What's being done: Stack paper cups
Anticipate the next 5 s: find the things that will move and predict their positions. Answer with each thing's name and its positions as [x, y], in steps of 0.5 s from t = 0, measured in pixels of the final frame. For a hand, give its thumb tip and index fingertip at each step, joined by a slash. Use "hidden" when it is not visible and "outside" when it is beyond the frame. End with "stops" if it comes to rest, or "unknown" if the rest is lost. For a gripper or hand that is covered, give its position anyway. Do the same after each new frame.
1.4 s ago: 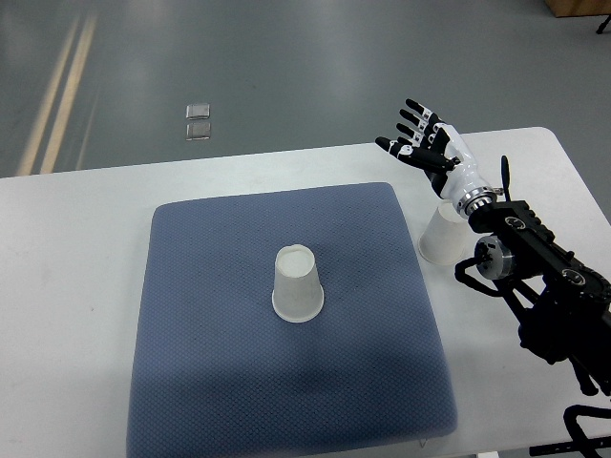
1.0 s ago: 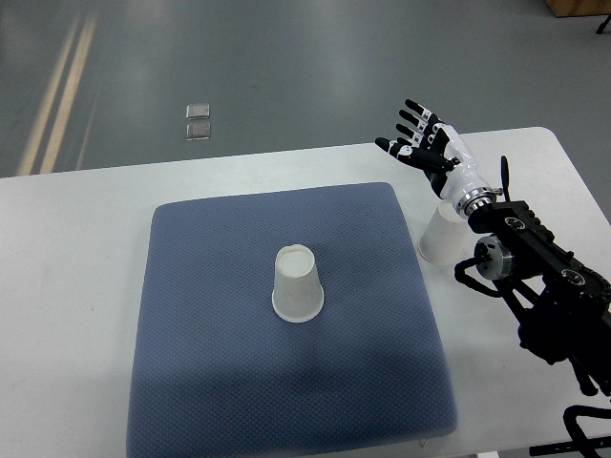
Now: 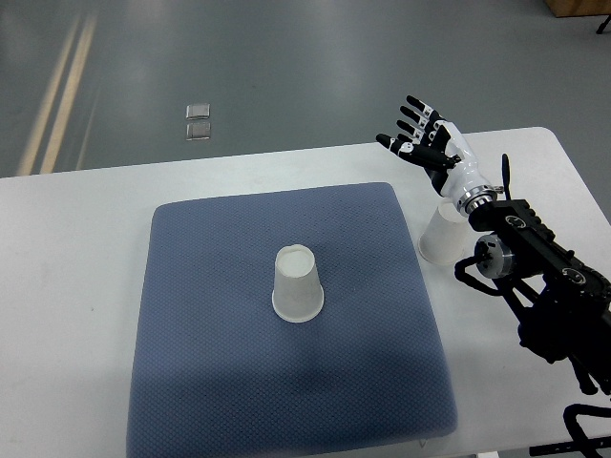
white paper cup: [445, 233] [445, 233] [445, 233] [445, 233] [445, 233] [445, 233] [445, 233] [440, 219] [378, 177] [312, 199] [292, 223]
black and white robot hand: [378, 137]/[409, 98] [397, 136]/[418, 78] [428, 220]/[397, 153] [453, 238]/[409, 183] [458, 240]/[413, 191] [460, 239]/[420, 198] [461, 236]/[428, 207] [453, 220]/[426, 194] [395, 175]/[361, 148] [332, 194]/[288, 171] [310, 217]/[265, 198]

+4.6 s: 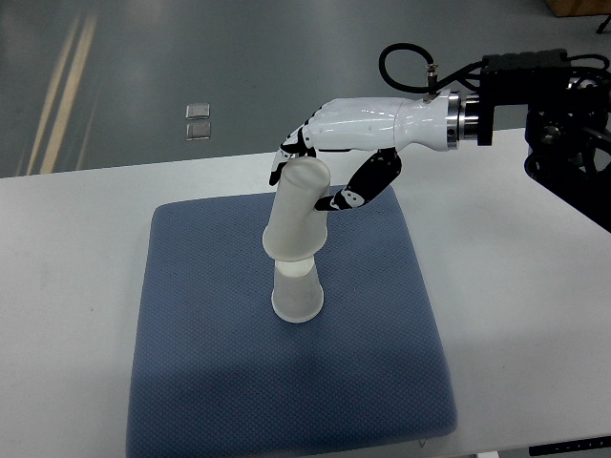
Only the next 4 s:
white paper cup: [297, 211] [291, 226] [289, 239] [292, 249] [290, 259] [293, 268] [296, 276] stops
black and white robot hand: [317, 205]/[271, 183] [308, 221]/[263, 202] [302, 234]/[258, 218] [306, 245]/[261, 230] [314, 247]/[270, 228] [331, 199]/[312, 164] [349, 150]/[354, 101] [354, 138]/[373, 90] [352, 149]/[376, 111]

